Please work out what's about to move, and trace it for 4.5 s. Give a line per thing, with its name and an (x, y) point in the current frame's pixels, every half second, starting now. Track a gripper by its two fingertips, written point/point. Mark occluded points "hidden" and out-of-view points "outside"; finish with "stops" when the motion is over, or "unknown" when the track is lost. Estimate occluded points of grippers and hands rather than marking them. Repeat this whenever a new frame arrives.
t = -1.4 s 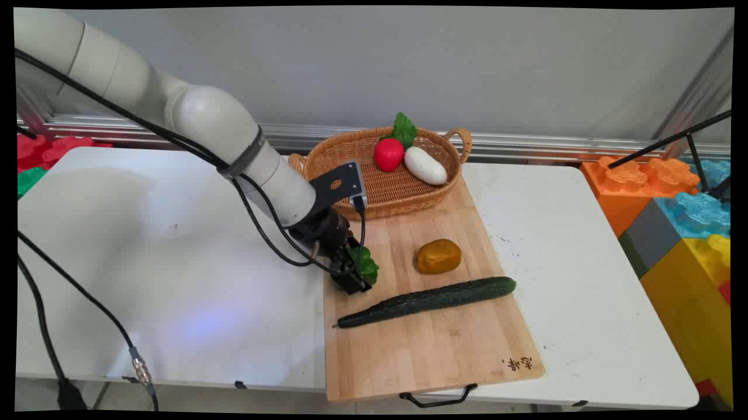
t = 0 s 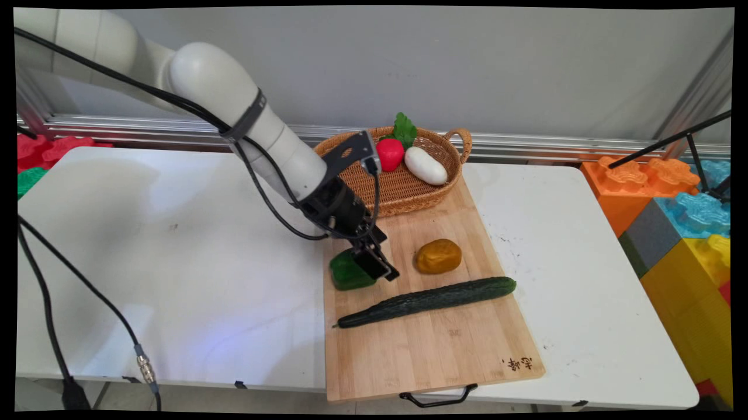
long dark green cucumber: (428, 300) (428, 300) (428, 300) (428, 300) (433, 283) (445, 241) (458, 199) (442, 163) (422, 152) (412, 156)
black robot gripper: (393, 276)/(381, 239) (407, 299)/(396, 259) (424, 318)/(410, 278) (425, 314)/(415, 287) (430, 294)/(423, 276) (440, 251)/(434, 234) (450, 209)/(444, 193) (434, 172)/(429, 157) (412, 160)/(408, 147) (396, 162)/(394, 145)

